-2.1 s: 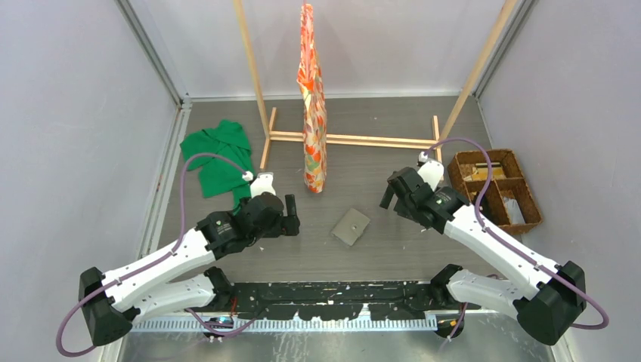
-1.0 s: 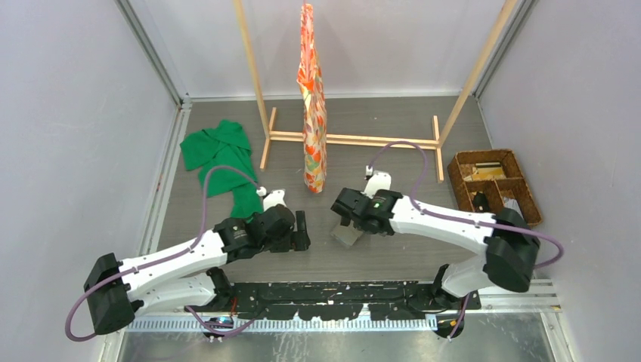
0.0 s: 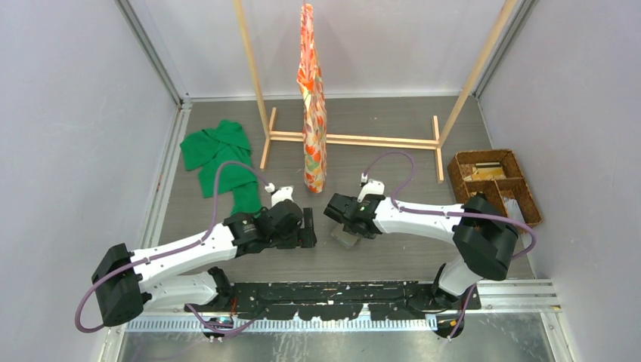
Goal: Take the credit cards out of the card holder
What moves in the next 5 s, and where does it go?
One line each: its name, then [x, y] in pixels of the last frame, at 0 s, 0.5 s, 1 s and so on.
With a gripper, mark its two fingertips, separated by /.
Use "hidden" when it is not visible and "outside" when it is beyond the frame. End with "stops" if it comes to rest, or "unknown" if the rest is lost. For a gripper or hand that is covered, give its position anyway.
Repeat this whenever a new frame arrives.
grey card holder: [350, 230] [350, 231] [351, 232] [359, 234] [367, 237] [367, 237] [367, 237] [367, 237] [367, 237] [367, 237] hidden
robot's left gripper: [286, 240]/[315, 239] [287, 239]/[316, 239] [290, 239]/[319, 238] [294, 237]/[323, 237] [288, 237]/[318, 238] [287, 238]/[317, 240] [294, 237]/[324, 242] [325, 228]/[354, 238] [358, 229]/[384, 245] [363, 233]/[381, 244] [359, 233]/[378, 243]
robot's right gripper: [354, 226]/[366, 229] [351, 225]/[368, 230] [364, 227]/[364, 227] [383, 234]/[385, 235] [383, 229]/[400, 236] [363, 226]/[381, 232] [363, 233]/[381, 240] [382, 239]/[392, 246] [397, 248]/[398, 249] [397, 250]/[397, 250] [401, 252]/[401, 253]

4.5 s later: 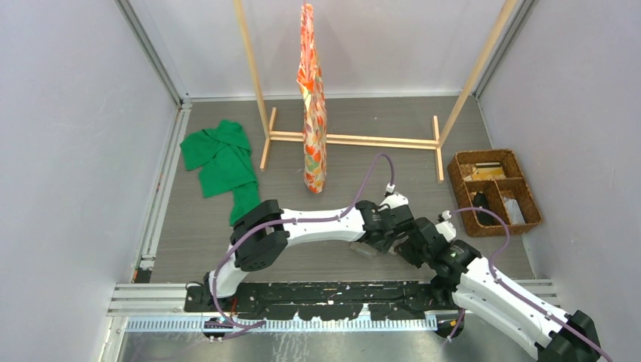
grey card holder: [367, 237] hidden hidden hidden [362, 236] [346, 234] [343, 234] [337, 231] [331, 231] [330, 230] [325, 229]
robot's left gripper: [363, 233]/[381, 244] [358, 233]/[378, 243] [358, 232]/[379, 244] [362, 235]/[377, 244] [356, 231]/[369, 237] [342, 232]/[350, 233] [335, 229]/[336, 229] [312, 227]/[315, 227] [299, 234]/[308, 234] stops
robot's right gripper: [397, 250]/[397, 250] [401, 252]/[402, 252] [406, 246]/[407, 247] [402, 243]/[409, 252] [393, 238]/[404, 251] [369, 229]/[379, 239] [349, 226]/[356, 231] [357, 230]/[364, 234] [357, 234]/[359, 235] [347, 233]/[348, 234] [339, 232]/[341, 233]

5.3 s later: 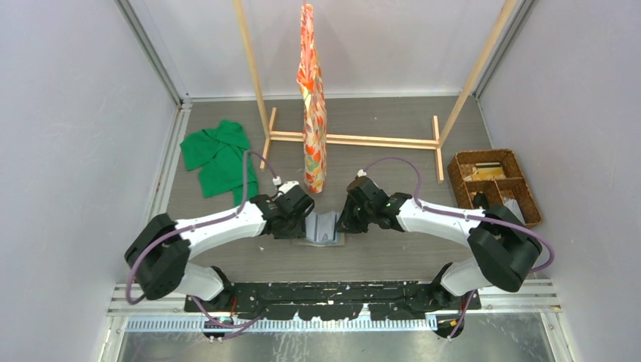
robot's left gripper: [289, 235]/[302, 234] [294, 224]/[309, 222] [294, 227]/[315, 224] [305, 234]/[326, 230] [313, 230]/[332, 227] [317, 228]/[331, 225] [318, 228]/[331, 225] [318, 229]/[332, 226] [316, 229]/[329, 226] stops

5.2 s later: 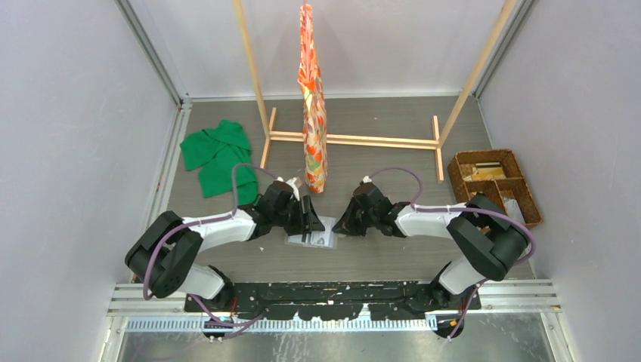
robot's right gripper: [334, 229]/[335, 230] [332, 229]/[333, 229] [333, 229]/[333, 229] [347, 232]/[347, 233] [342, 226]/[346, 228] [334, 227]/[339, 230] [333, 228]/[336, 231] [329, 225]/[331, 226] [329, 228]/[329, 228] [326, 229]/[328, 231] [325, 225]/[329, 230]

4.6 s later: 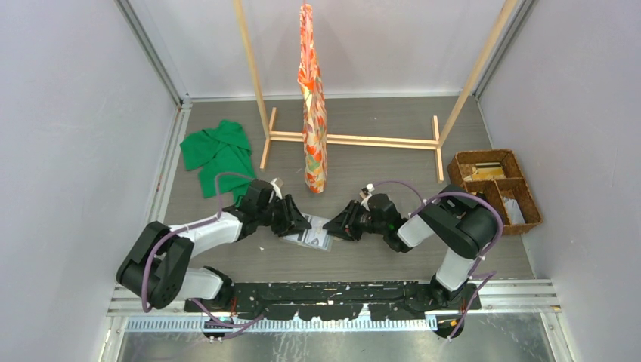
robot's right gripper: [323, 227]/[327, 231] [329, 223]/[334, 228] [343, 221]/[353, 230] [327, 225]/[339, 235] [318, 229]/[325, 235] [322, 233]/[323, 233] [324, 230]/[325, 230] stops

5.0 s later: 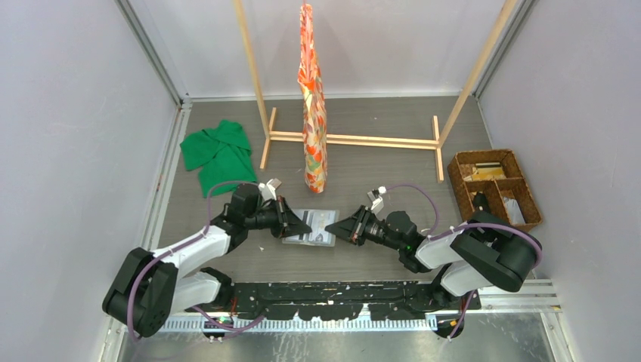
grey card holder: [309, 228] [310, 230] [314, 232] [316, 233] [316, 232] [317, 230] [319, 227] [319, 224] [319, 225] [319, 227] [324, 236]
robot's right gripper: [326, 229]/[326, 229] [326, 229]/[327, 230] [330, 234]/[330, 234] [331, 233]/[331, 234] [330, 232]/[330, 232] [331, 229]/[331, 229] [332, 226]/[332, 227] [332, 223]/[332, 224] [332, 220]/[333, 221] [332, 227]/[333, 227] [339, 232]/[344, 235]

